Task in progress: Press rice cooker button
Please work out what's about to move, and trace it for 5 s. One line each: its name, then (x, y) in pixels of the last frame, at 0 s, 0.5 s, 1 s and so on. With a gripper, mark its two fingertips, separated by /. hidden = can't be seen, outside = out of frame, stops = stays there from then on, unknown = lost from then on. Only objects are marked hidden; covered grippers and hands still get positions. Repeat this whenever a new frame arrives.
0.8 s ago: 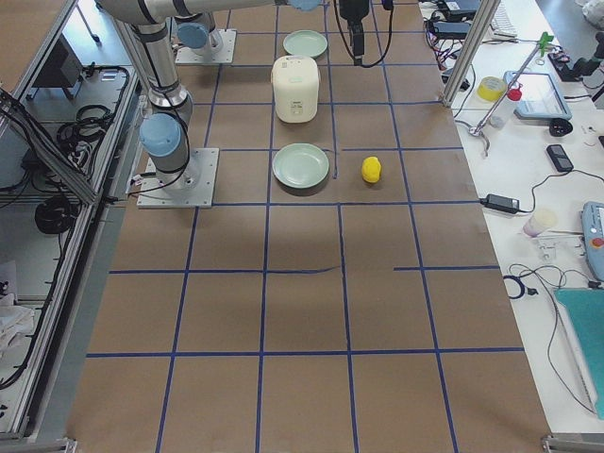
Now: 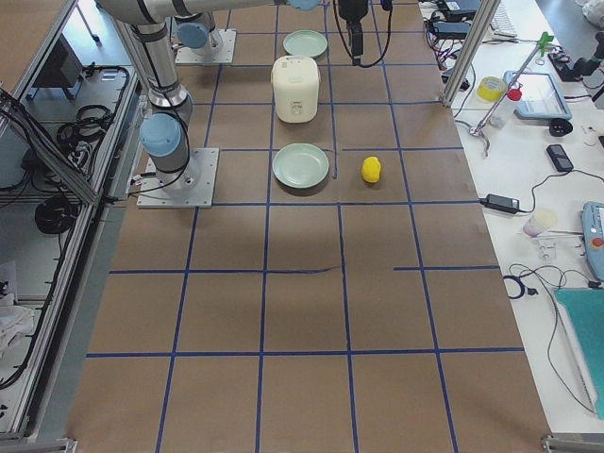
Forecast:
cream rice cooker lid: (295, 70) (295, 70) (295, 70) (295, 70) (295, 70) (295, 70) (295, 70) (295, 70) (295, 62) (294, 53) (294, 44)
black robot gripper: (357, 65)/(357, 63) (356, 66)/(356, 64) (349, 67)/(349, 65) (333, 69)/(333, 67) (320, 72)/(320, 70) (310, 77)/(310, 75) (303, 81)/(303, 79) (300, 83)/(300, 81) (310, 77)/(310, 75) (320, 72)/(320, 70) (334, 70)/(334, 68)

